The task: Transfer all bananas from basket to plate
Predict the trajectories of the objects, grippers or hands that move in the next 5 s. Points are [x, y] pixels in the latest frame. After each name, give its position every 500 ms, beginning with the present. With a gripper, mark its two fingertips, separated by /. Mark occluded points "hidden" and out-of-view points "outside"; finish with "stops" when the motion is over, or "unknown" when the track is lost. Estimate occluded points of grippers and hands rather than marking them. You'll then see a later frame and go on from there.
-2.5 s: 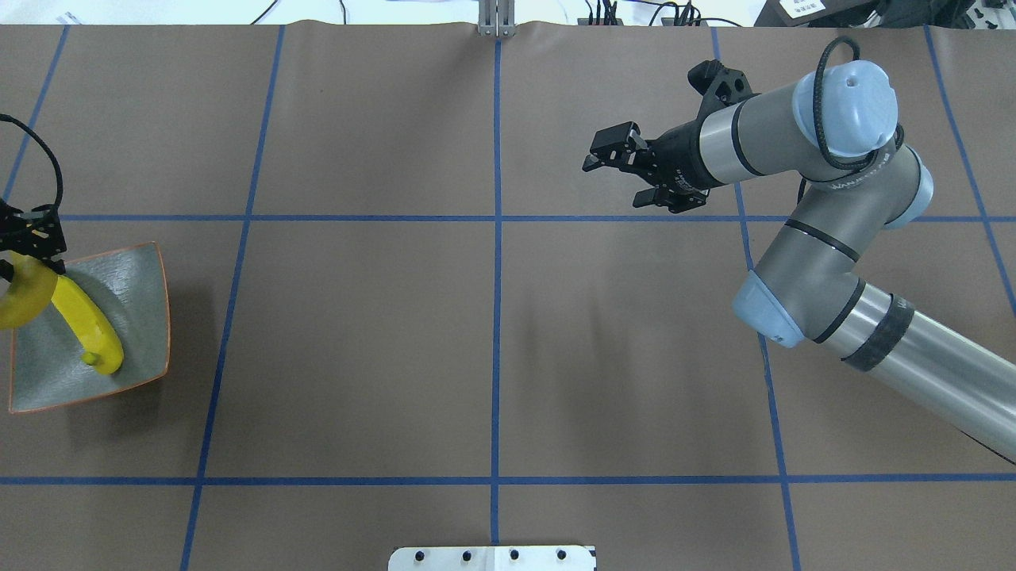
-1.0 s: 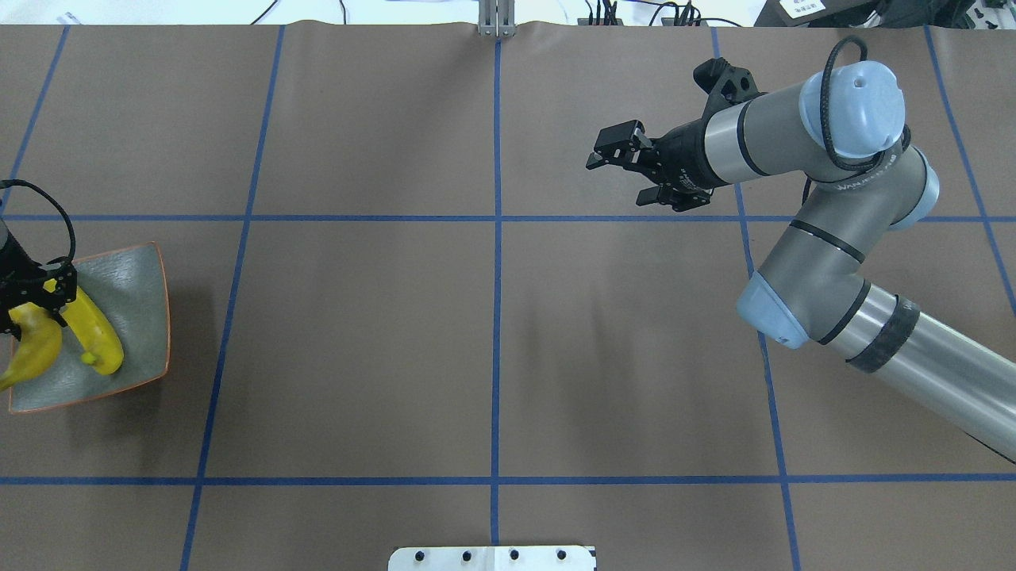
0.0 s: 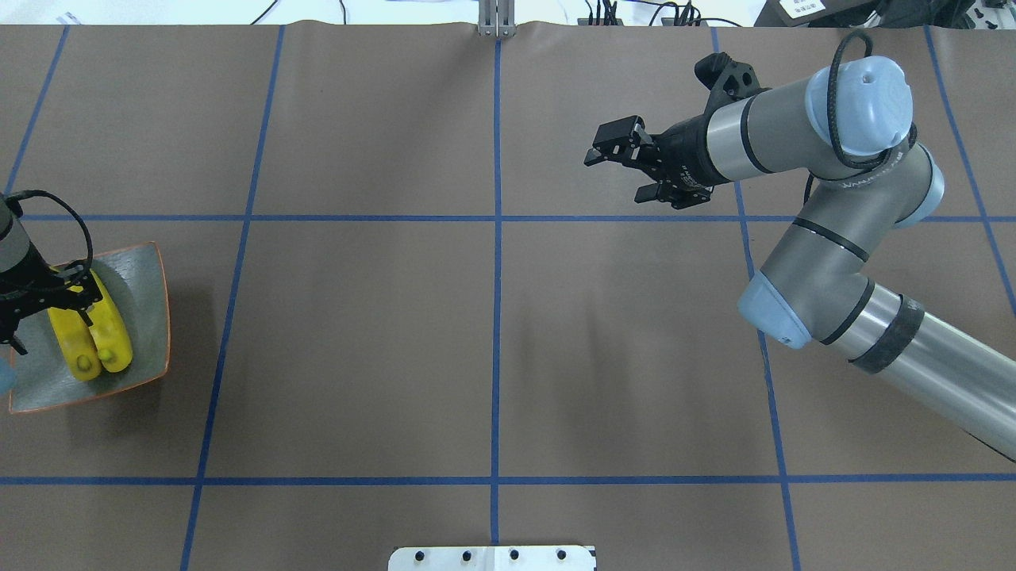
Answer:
robot's left gripper: [30, 347]/[82, 325] [39, 333]/[113, 302] [119, 282]/[189, 252] [171, 248]/[240, 219] [188, 238]/[256, 209] [196, 234]/[263, 206] [205, 241]/[271, 212] stops
robot's right gripper: [589, 161]/[635, 195] [593, 161]/[639, 195] [653, 138]/[697, 175] [820, 146]/[866, 174] [1011, 191]/outside outside outside outside outside outside outside

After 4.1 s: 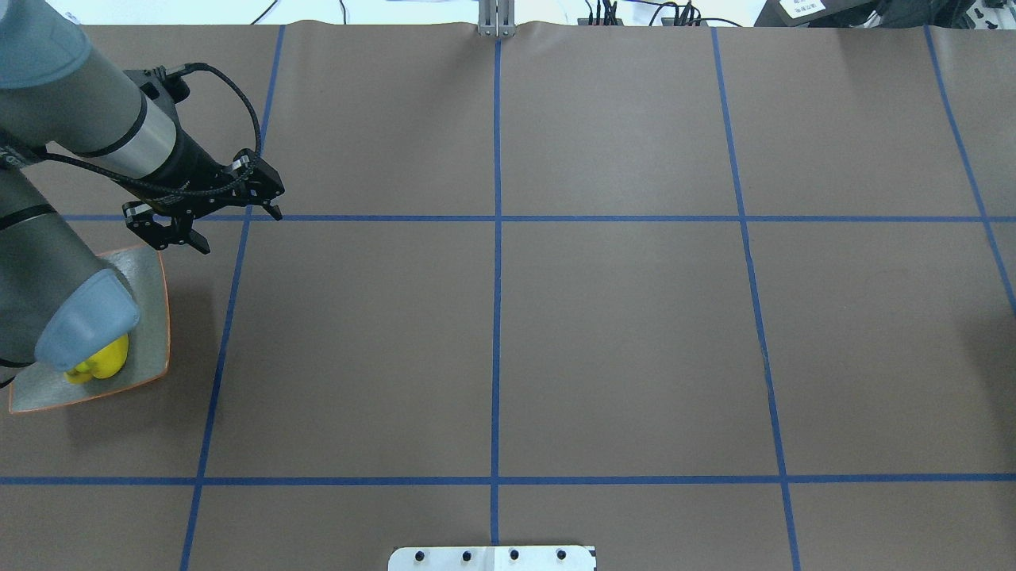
yellow banana: hidden hidden hidden hidden hidden hidden hidden [812, 138] [671, 157] [564, 192] [505, 221]
robot's left gripper: [210, 245]/[275, 215] [210, 245]/[276, 215] [210, 244]/[275, 213] [210, 242]/[275, 211] [212, 241]/[277, 210] [226, 233]/[288, 203] [253, 214]/[309, 187] [263, 199]/[317, 173] [285, 191]/[334, 163] [336, 208]/[380, 186] [392, 254]/[433, 241]
robot's right gripper: outside outside outside outside outside outside [974, 134]/[1006, 140] [794, 118]/[823, 128] [661, 140]/[687, 151] [552, 181]/[577, 194] [493, 205]/[520, 216]

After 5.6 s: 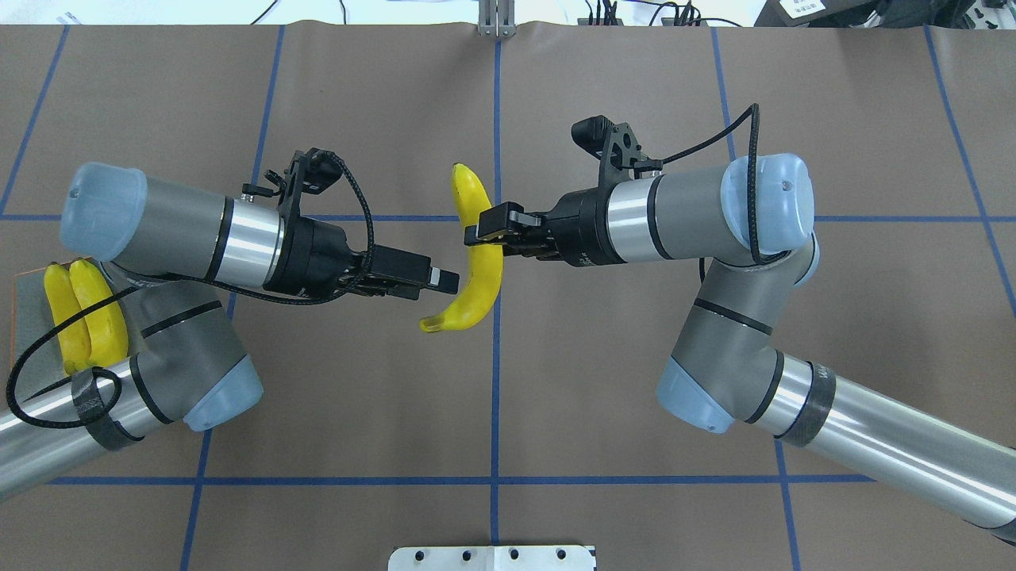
yellow banana: [475, 254] [464, 265] [455, 268] [450, 271] [449, 275] [449, 276] [440, 274] [335, 264] [227, 254] [160, 256] [139, 272]
robot's left gripper: [420, 289]/[455, 283] [425, 294]/[459, 290] [433, 301]/[467, 298] [440, 303]/[472, 300] [446, 301]/[476, 299] [461, 307]/[476, 306] [453, 306]/[468, 303] [340, 296]/[354, 285] [217, 274]/[232, 257] [182, 280]/[202, 263] [148, 305]/[172, 292]
robot's right gripper: [469, 237]/[496, 246] [455, 249]/[481, 259] [448, 250]/[474, 260] [442, 255]/[468, 265] [442, 259]/[468, 269] [443, 260]/[468, 270] [472, 253]/[511, 272] [585, 231]/[619, 256] [637, 213]/[670, 240] [694, 184]/[728, 207] [705, 181]/[741, 202]

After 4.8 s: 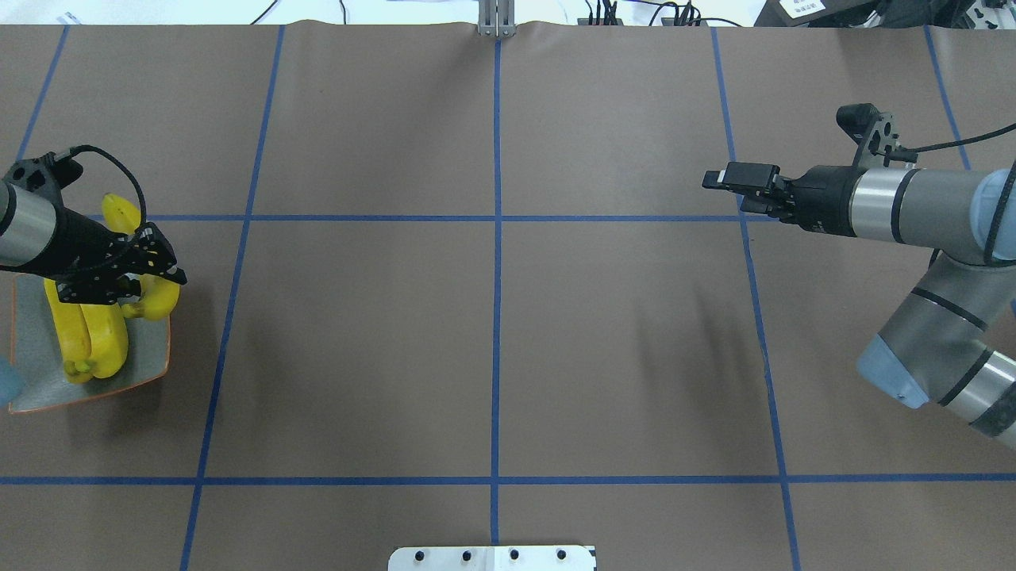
yellow banana: [144, 265] [131, 282] [120, 295] stops
robot's left gripper: [161, 292]/[184, 278] [138, 317]/[163, 304] [129, 325]/[154, 313] [120, 328]/[154, 313] [106, 324]/[165, 300] [132, 291]/[190, 268] [159, 266]/[216, 244] [166, 258]/[223, 236] [171, 256]/[228, 234] [176, 254]/[233, 232] [183, 254]/[239, 230]
robot's right gripper: [705, 181]/[740, 202] [705, 182]/[740, 203] [702, 182]/[737, 204] [701, 183]/[736, 205] [702, 184]/[737, 206] [769, 167]/[804, 189] [946, 170]/[987, 185] outside outside outside outside

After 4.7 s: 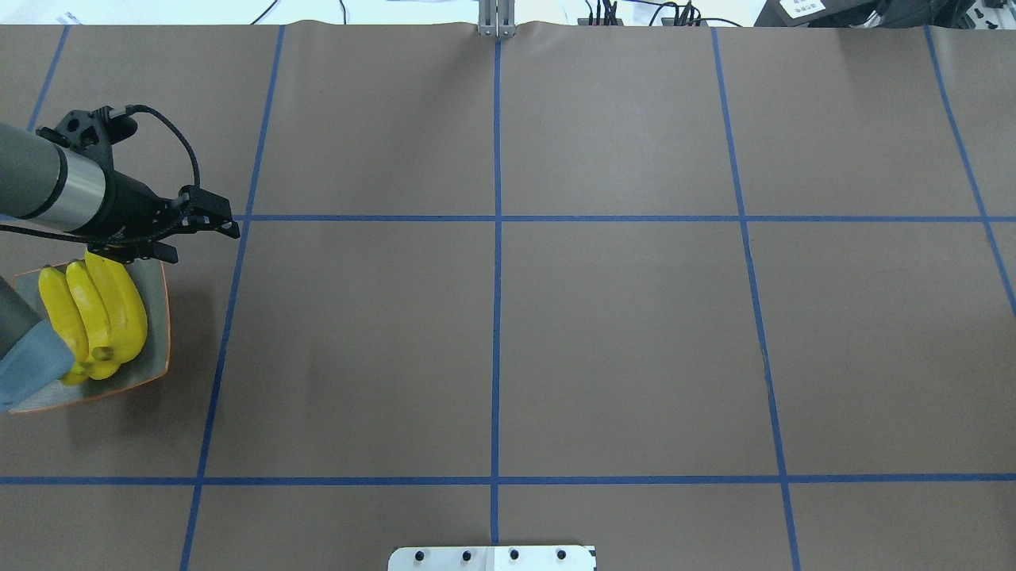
curved bright yellow banana: hidden hidden hidden hidden hidden [1000, 68] [848, 85] [696, 103] [601, 126] [543, 153] [486, 181]
robot's left gripper: [179, 254]/[236, 232] [184, 253]/[240, 230] [186, 252]/[242, 227] [191, 249]/[247, 224] [204, 241]/[260, 216] [234, 223]/[288, 197] [274, 198]/[327, 168] [310, 180]/[356, 142] [352, 162]/[391, 111] [390, 175]/[422, 115] [422, 190]/[450, 127]
robot's right gripper: outside outside outside outside outside outside [847, 60]/[867, 75] [677, 90]/[696, 110] [556, 154]/[575, 174] [486, 192]/[506, 210] [459, 196]/[480, 215]

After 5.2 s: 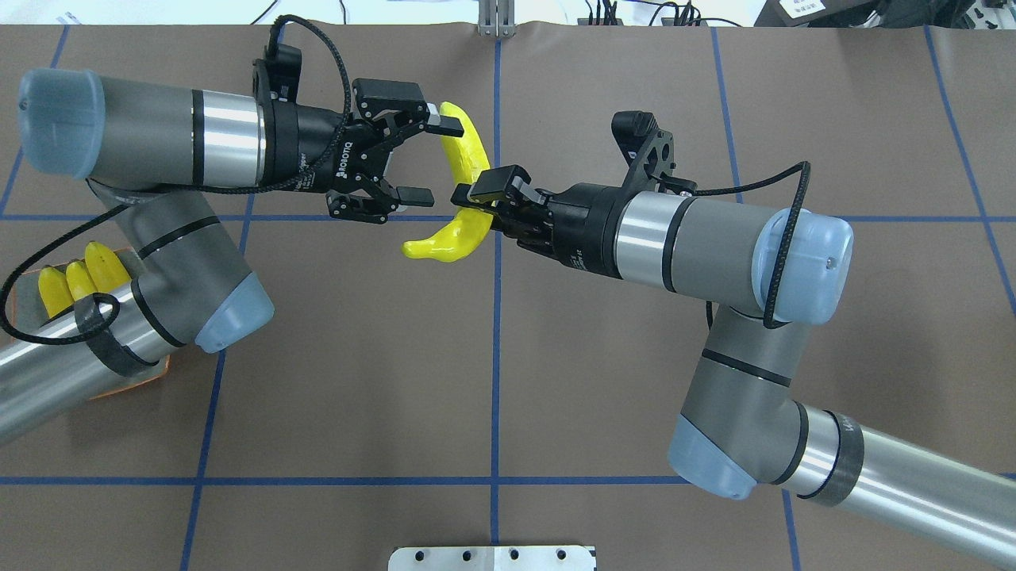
curved bright yellow banana: [462, 192] [458, 190] [453, 188] [449, 189] [442, 192] [308, 210] [159, 241] [70, 282] [27, 295] [13, 290] [3, 312]
robot's left gripper: [433, 194]/[460, 131] [447, 199]/[473, 137] [454, 199]/[478, 145] [468, 187]/[480, 160] [457, 192]/[469, 166] [354, 213]/[366, 192] [181, 241]/[194, 225] [73, 299]/[91, 289] [26, 295]/[47, 286] [12, 293]/[39, 283] outside/[17, 308]
robot's right gripper: [456, 195]/[476, 214] [448, 190]/[467, 212] [447, 190]/[466, 211] [446, 189]/[467, 213] [457, 167]/[495, 217] [552, 153]/[583, 200] [641, 148]/[679, 182] [727, 160]/[772, 180] [755, 164]/[802, 181] [778, 173]/[829, 184] [794, 170]/[847, 179]

